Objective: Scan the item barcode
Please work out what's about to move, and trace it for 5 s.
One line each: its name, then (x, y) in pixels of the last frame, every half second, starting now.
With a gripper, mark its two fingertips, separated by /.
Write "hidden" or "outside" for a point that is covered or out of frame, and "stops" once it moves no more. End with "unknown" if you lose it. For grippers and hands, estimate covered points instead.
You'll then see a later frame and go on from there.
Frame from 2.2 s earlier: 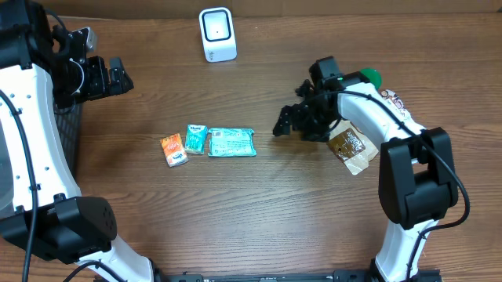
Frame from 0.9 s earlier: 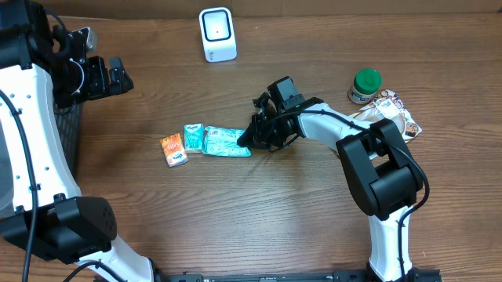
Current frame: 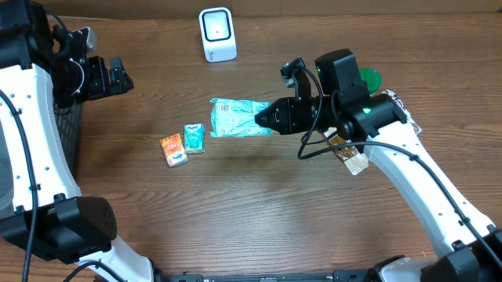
large teal wipes packet: (241, 118) (245, 125) (247, 128) (252, 125) (252, 113) (252, 84) (251, 56) hidden (234, 5) (231, 8) hidden
robot's right gripper: (259, 120)/(259, 120) (263, 125)/(263, 125) (265, 129)/(265, 129) (269, 125)/(269, 125) (266, 125)/(267, 125) (264, 128)/(264, 128) (269, 51)/(269, 51) outside (238, 4)/(238, 4) (234, 7)/(234, 6) (235, 14)/(235, 14)

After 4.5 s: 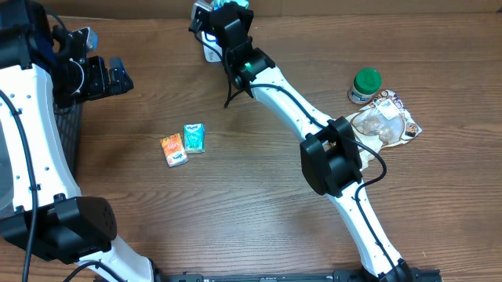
large teal wipes packet: (231, 8) hidden hidden hidden (328, 101) (324, 105) stops
small teal tissue pack: (194, 138) (194, 138) (194, 138) (194, 138) (194, 138) (194, 138) (194, 138) (194, 138) (194, 138) (194, 139) (211, 146)
robot's right gripper: (234, 7)/(234, 6) (235, 14)/(235, 14) (269, 8)/(269, 8) (344, 73)/(344, 73) (337, 102)/(338, 103) (338, 108)/(350, 111) (323, 79)/(345, 85) (238, 105)/(257, 106) (202, 134)/(213, 134) (200, 144)/(206, 144) (218, 151)/(218, 151)

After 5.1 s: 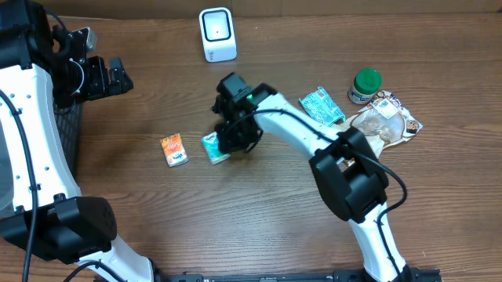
small teal tissue pack: (215, 147) (235, 139) (236, 138) (236, 138) (236, 138) (230, 144) (225, 151) (221, 157) (217, 164) stops
robot's right gripper: (225, 149)/(226, 149) (240, 130)/(253, 120) (240, 111)/(241, 111) (237, 119)/(238, 119) (254, 116)/(255, 115) (236, 131)/(236, 131) (221, 158)/(222, 157) (219, 168)/(219, 168) (226, 187)/(226, 187) (238, 130)/(238, 130) (226, 138)/(227, 137)

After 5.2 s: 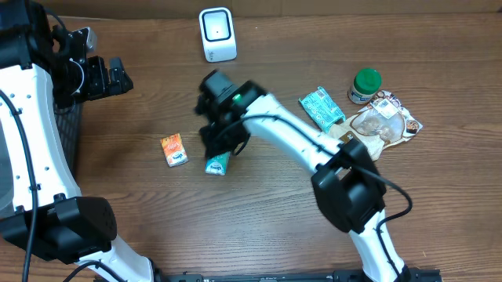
small teal tissue pack: (217, 161) (222, 160) (237, 157) (243, 156) hidden hidden (250, 132) (251, 132) (251, 132) (253, 122) (255, 111)
robot's right gripper: (209, 155)/(209, 155) (205, 162)/(208, 160) (224, 149)/(227, 148) (220, 152)/(223, 151) (239, 174)/(242, 173) (262, 152)/(265, 150) (258, 130)/(269, 126) (262, 131)/(272, 131) (260, 138)/(269, 137) (260, 138)/(264, 138) (259, 136)/(260, 136)

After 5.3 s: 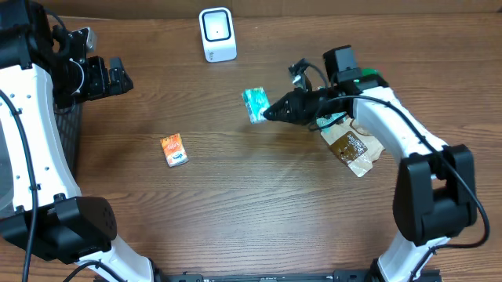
small teal tissue pack: (256, 105) (250, 101) (248, 100) (239, 91) (225, 4) hidden hidden hidden (213, 23) (209, 26) hidden
robot's right gripper: (265, 116)/(265, 116) (261, 113)/(261, 113) (261, 112)/(261, 112) (252, 105)/(252, 105) (234, 11)/(234, 11) (224, 26)/(224, 26) (224, 29)/(224, 29) (228, 28)/(228, 27) (226, 26)/(226, 26) (221, 28)/(221, 28) (225, 23)/(225, 23)

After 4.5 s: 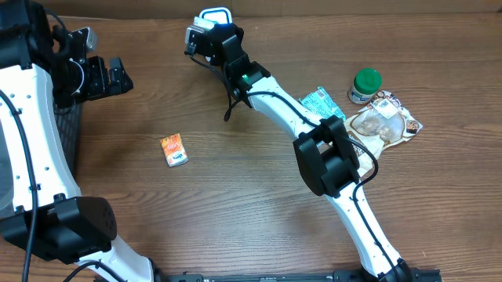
small teal tissue pack: (209, 26) hidden (281, 38) (330, 94) (344, 120) (348, 122) stops
robot's right gripper: (221, 28)/(221, 28) (225, 23)/(225, 23) (303, 64)/(303, 64) (340, 107)/(340, 107) (348, 124)/(360, 130) (331, 105)/(347, 111) (232, 106)/(251, 104) (187, 139)/(204, 135) (181, 143)/(197, 139) (176, 150)/(190, 146) (178, 154)/(191, 150)

